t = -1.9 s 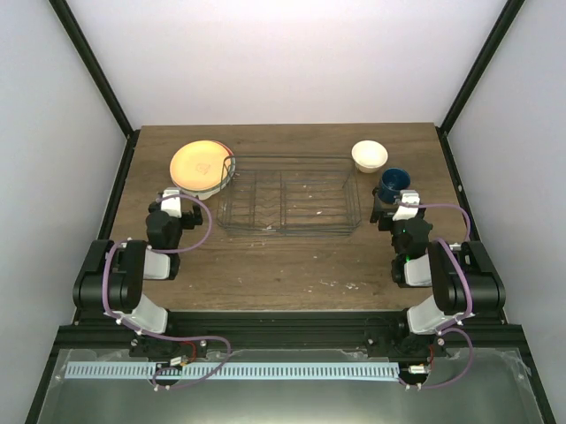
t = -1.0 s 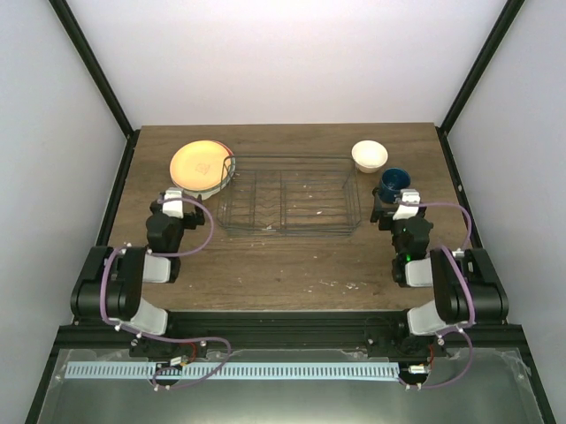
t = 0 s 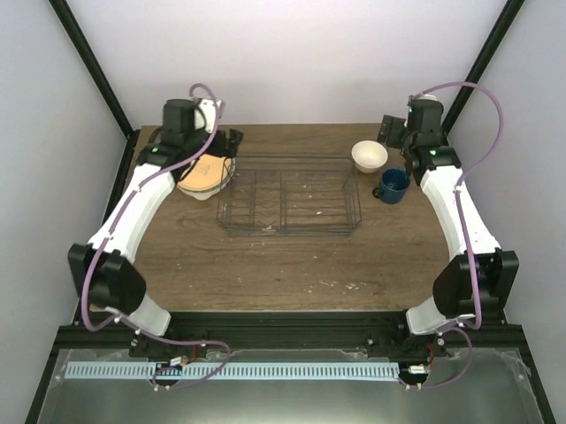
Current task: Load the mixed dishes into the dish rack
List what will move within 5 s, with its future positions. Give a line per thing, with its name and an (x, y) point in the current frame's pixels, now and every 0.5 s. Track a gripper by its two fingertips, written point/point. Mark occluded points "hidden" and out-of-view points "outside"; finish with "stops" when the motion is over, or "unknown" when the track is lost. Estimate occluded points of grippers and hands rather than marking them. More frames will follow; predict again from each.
wire dish rack: (289, 197) (289, 197) (289, 197) (289, 197) (290, 198) (288, 208) (284, 218) (281, 225) (277, 231) (276, 232) (275, 237)
robot's left gripper: (210, 127)/(241, 135) (238, 170)/(267, 170) (244, 185)/(273, 185) (254, 197)/(283, 196) (254, 206)/(283, 205) (251, 222)/(281, 222) (245, 243)/(277, 244) (243, 257)/(275, 260) (237, 265)/(269, 269) (236, 267)/(269, 270) (236, 272)/(269, 274)
robot's right gripper: (387, 122)/(422, 130) (389, 143)/(424, 151) (388, 153)/(423, 162) (387, 160)/(421, 168) (384, 161)/(419, 167) (381, 161)/(416, 166) (373, 160)/(407, 165) (373, 160)/(407, 164) (375, 157)/(409, 162) (375, 156)/(409, 161) (372, 154)/(405, 159)

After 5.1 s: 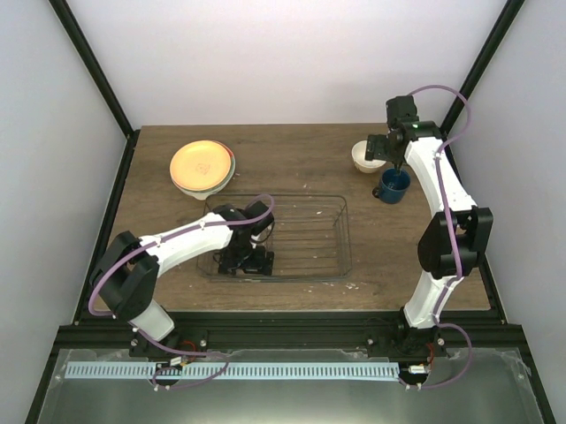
robot's left gripper: (235, 275)/(268, 277) (236, 267)/(269, 269) (235, 229)/(270, 231) (208, 150)/(243, 150) (204, 137)/(237, 139) (210, 142)/(241, 143) (213, 146)/(243, 146) (215, 147)/(244, 147) (217, 150)/(245, 150) stops
robot's right gripper: (372, 153)/(405, 157) (370, 151)/(403, 154) (369, 150)/(402, 153) (355, 152)/(387, 151) (347, 147)/(378, 143) (342, 153)/(362, 147) (344, 164)/(359, 159) (343, 163)/(361, 158) (358, 140)/(380, 136) (378, 147)/(398, 146) (374, 160)/(393, 159)

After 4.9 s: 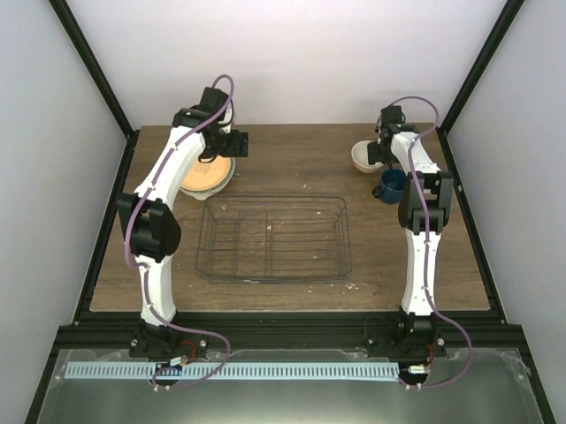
cream bowl: (369, 156) (368, 156) (364, 155) (311, 145) (296, 142) (291, 149) (288, 149) (286, 148) (283, 152) (279, 155) (273, 158)
robot's left gripper: (218, 152)/(245, 151) (218, 154)/(245, 153) (223, 157)/(249, 154) (243, 152)/(267, 148) (256, 157)/(280, 153) (258, 155)/(281, 152) (263, 157)/(276, 154) (267, 155)/(274, 154) (268, 159)/(271, 159) (268, 161)/(270, 161) (261, 161)/(263, 160)
robot's right gripper: (374, 159)/(393, 158) (376, 162)/(385, 161) (375, 157)/(378, 157) (330, 138)/(334, 137) (310, 134)/(314, 133) (305, 142)/(308, 141) (299, 145)/(302, 144) (295, 144)/(298, 144) (292, 149)/(296, 148) (283, 155)/(296, 152) (272, 152)/(300, 140)

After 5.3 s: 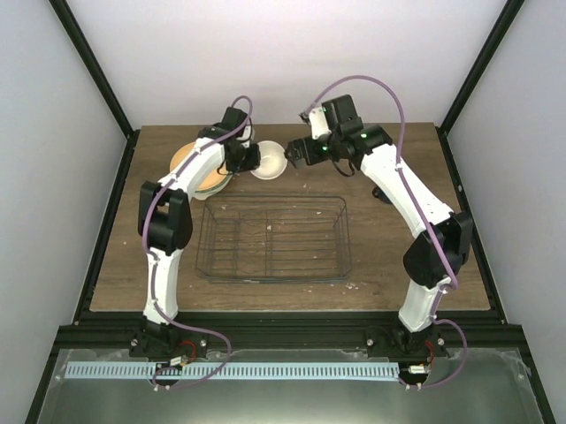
cream bowl: (268, 160) (268, 154) (270, 154) (275, 157) (279, 158) (278, 161) (278, 164) (280, 164) (283, 164) (293, 168) (291, 184)
robot's left gripper: (254, 166)/(256, 166) (260, 158)/(261, 157) (265, 159)/(267, 158) (270, 160)/(272, 160) (276, 162)/(278, 162) (274, 164)/(276, 163) (273, 167)/(275, 167) (273, 168)/(276, 168) (268, 167)/(276, 167) (247, 161)/(259, 159) (230, 156)/(244, 154)
robot's right gripper: (286, 154)/(315, 146) (295, 153)/(315, 154) (288, 155)/(303, 157) (283, 159)/(295, 163) (276, 160)/(286, 163) (278, 167)/(290, 168) (281, 168)/(290, 170) (281, 168)/(291, 170) (285, 164)/(296, 165) (294, 171)/(308, 172) (284, 182)/(303, 175)

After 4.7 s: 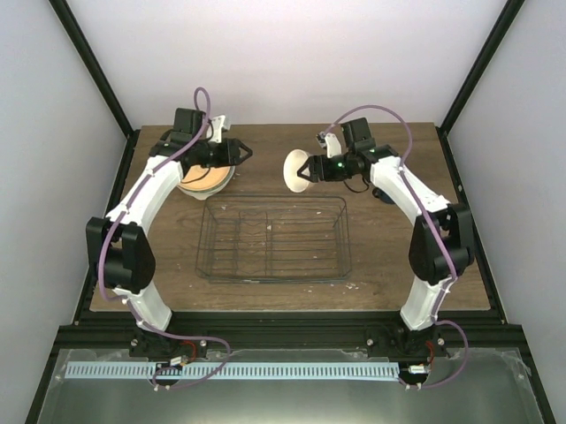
cream bowl: (299, 170) (286, 193) (305, 225) (318, 233) (322, 235) (318, 240) (314, 245) (310, 246) (312, 243) (319, 234) (320, 230)
robot's left gripper: (240, 155)/(251, 153) (227, 157)/(241, 155) (226, 164)/(240, 162) (227, 165)/(241, 163) (228, 166)/(241, 164) (228, 166)/(241, 164) (228, 166)/(241, 164) (228, 166)/(241, 164) (229, 165)/(242, 163) (230, 163)/(243, 161) (231, 155)/(243, 153)
robot's right gripper: (297, 174)/(313, 173) (281, 196)/(301, 186) (293, 227)/(315, 214) (315, 240)/(334, 227) (315, 238)/(332, 224) (306, 244)/(330, 223) (294, 254)/(317, 231) (285, 250)/(310, 227) (299, 250)/(321, 227) (309, 239)/(333, 219) (293, 201)/(327, 188)

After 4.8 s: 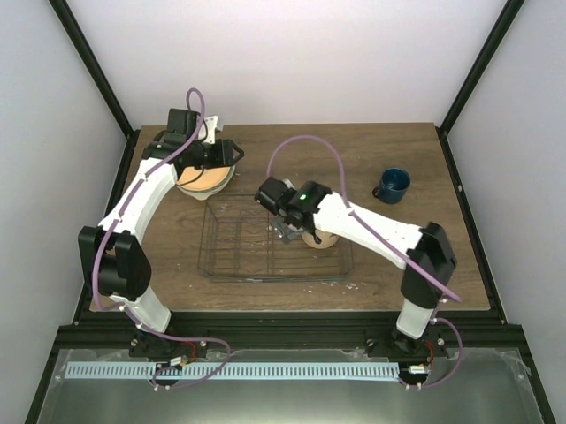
dark blue mug: (393, 185) (393, 185) (393, 185) (393, 185) (389, 189) (383, 170) (372, 136) (336, 121) (323, 119) (313, 123) (306, 125)
robot's left gripper: (231, 156)/(243, 154) (231, 152)/(244, 151) (231, 152)/(244, 150) (232, 152)/(245, 150) (232, 154)/(245, 152) (237, 151)/(249, 148) (263, 132)/(270, 125) (284, 136)/(287, 126) (289, 137)/(289, 127) (291, 141)/(292, 131) (293, 140)/(293, 137)
robot's right gripper: (288, 228)/(317, 208) (332, 173)/(364, 170) (390, 155)/(413, 158) (399, 180)/(420, 186) (397, 192)/(410, 196) (402, 189)/(405, 190) (380, 130)/(382, 130) (338, 115)/(340, 116) (335, 113)/(337, 113) (322, 118)/(324, 118) (312, 119)/(315, 120)

